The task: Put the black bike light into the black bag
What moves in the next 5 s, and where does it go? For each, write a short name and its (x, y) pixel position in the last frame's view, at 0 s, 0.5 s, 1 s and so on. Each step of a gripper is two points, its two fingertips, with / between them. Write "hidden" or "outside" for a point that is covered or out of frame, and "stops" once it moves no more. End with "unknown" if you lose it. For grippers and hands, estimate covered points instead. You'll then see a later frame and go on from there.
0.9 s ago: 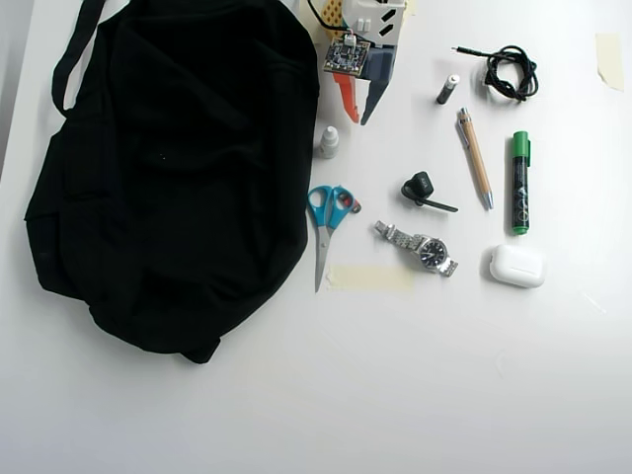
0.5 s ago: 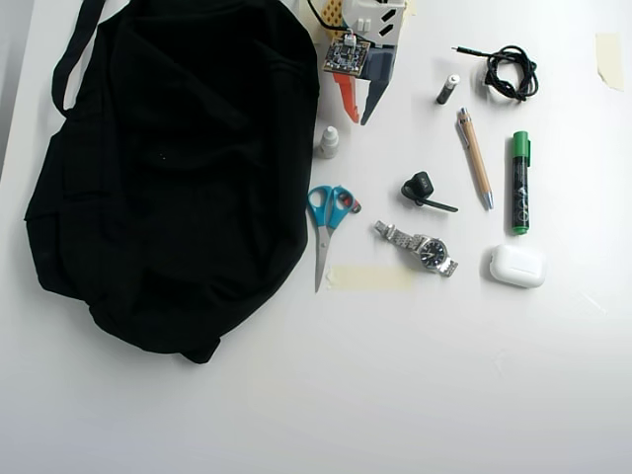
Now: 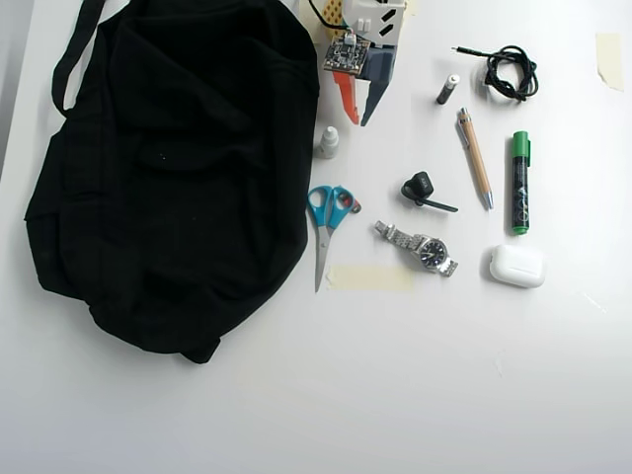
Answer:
orange and grey gripper: (357, 123)/(362, 125) (381, 118)/(395, 117) (407, 137)/(426, 133) (406, 163)/(445, 150) (398, 178)/(453, 160) (390, 189)/(447, 171) (376, 195)/(441, 178) (372, 200)/(438, 185) (384, 201)/(436, 187) (399, 200)/(434, 188) (414, 196)/(437, 186)

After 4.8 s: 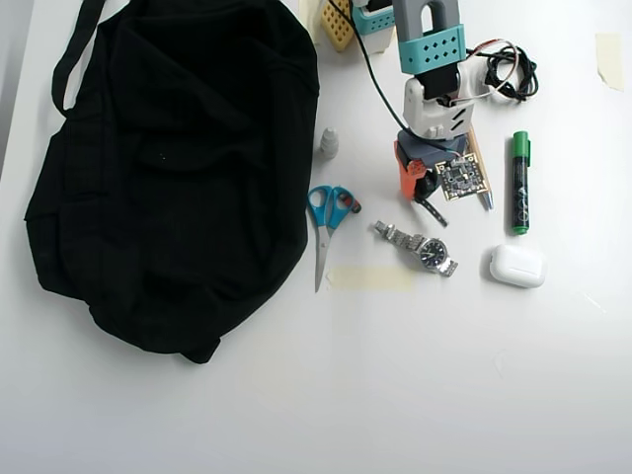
black bike light with strap: (427, 193) (439, 183) (452, 174) (365, 129) (253, 112) (183, 134) (165, 151) stops
orange and grey gripper: (409, 199)/(433, 189) (421, 192)/(444, 183) (433, 184)/(456, 177) (346, 144)/(370, 145) (239, 117)/(261, 129) (173, 128)/(191, 148) (231, 140)/(245, 154) (357, 135)/(368, 140) (396, 137)/(405, 138) (377, 142)/(385, 143) (369, 125)/(376, 127)

